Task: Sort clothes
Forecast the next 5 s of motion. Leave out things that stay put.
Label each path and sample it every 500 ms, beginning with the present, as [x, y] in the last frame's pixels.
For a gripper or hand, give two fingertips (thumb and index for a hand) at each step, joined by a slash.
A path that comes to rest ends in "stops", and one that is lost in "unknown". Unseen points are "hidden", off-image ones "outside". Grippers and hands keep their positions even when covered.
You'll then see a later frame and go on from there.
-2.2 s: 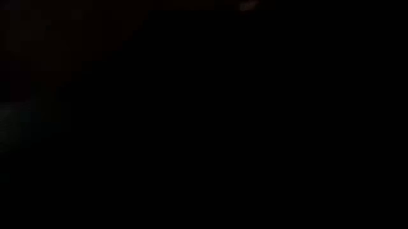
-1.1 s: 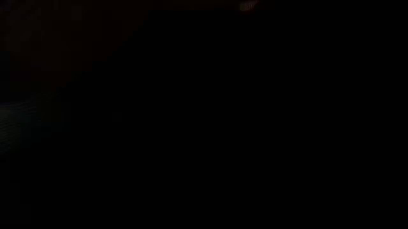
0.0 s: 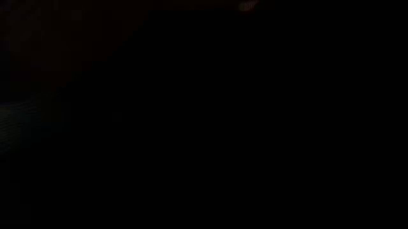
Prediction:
human hand: [57, 83]/[245, 8] [57, 83]/[245, 8] [57, 83]/[245, 8] [57, 83]/[245, 8] [58, 82]/[244, 8] [59, 79]/[240, 10] [59, 78]/[238, 10] [64, 81]/[218, 12] [99, 45]/[140, 16] outside outside

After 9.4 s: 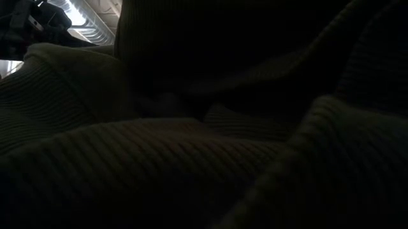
left gripper: [102, 51]/[101, 46] [104, 47]/[103, 43] [106, 45]/[105, 40] outside outside outside outside outside outside [106, 2]/[104, 0] [107, 5]/[106, 1]

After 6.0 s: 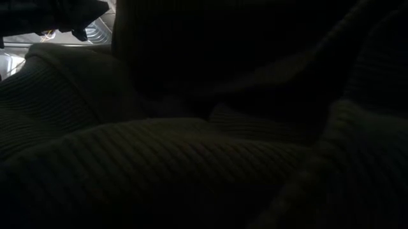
olive ribbed garment: [216, 112] [213, 111] [213, 113] [215, 114] [225, 100] [248, 85] [249, 82] [250, 80] [253, 84] [256, 89] [258, 91]

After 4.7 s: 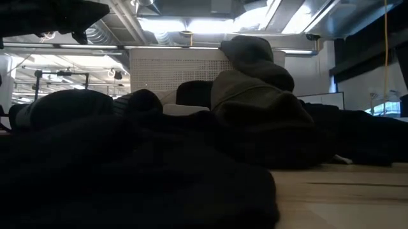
olive ribbed garment: [258, 91] [258, 91] [258, 91] [258, 91] [247, 45] [242, 34] [253, 44] [263, 53] [263, 53] [263, 53] hidden
black shirt: [214, 148] [214, 148] [214, 148] [214, 148] [215, 145] [215, 145] [215, 145] [215, 145] [215, 145] [215, 145] [219, 138]
left gripper: [110, 11]/[108, 6] [109, 10]/[108, 5] [109, 9]/[108, 4] [109, 8]/[108, 3] [109, 8]/[108, 3] [109, 8]/[108, 3] [110, 10]/[108, 5] [111, 13]/[109, 8] [112, 18]/[111, 13] [113, 22]/[112, 17] [113, 22]/[112, 17]
right gripper: outside outside outside [254, 97]/[270, 95] [222, 5]/[228, 4] outside outside outside outside [254, 72]/[270, 68] [245, 95]/[255, 97]

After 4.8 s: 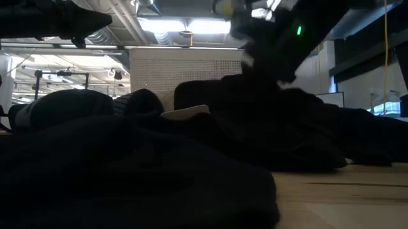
black shirt: [215, 145] [223, 127] [231, 109] [224, 96] [214, 84] [215, 86] [215, 86] [214, 85] [208, 83] [193, 61] [205, 30]
dark striped garment: [87, 121] [80, 120] [73, 119] [74, 123] [78, 130] stops
tan underwear with lettered waistband: [198, 111] hidden hidden hidden [242, 119] [242, 119] [242, 119] [243, 119] [248, 117] [237, 113] [219, 105]
right gripper: [245, 95]/[255, 97] outside outside outside [210, 27]/[217, 27] [211, 20]/[221, 20] outside [287, 65]/[298, 67] [250, 73]/[257, 75] [212, 19]/[218, 20] outside

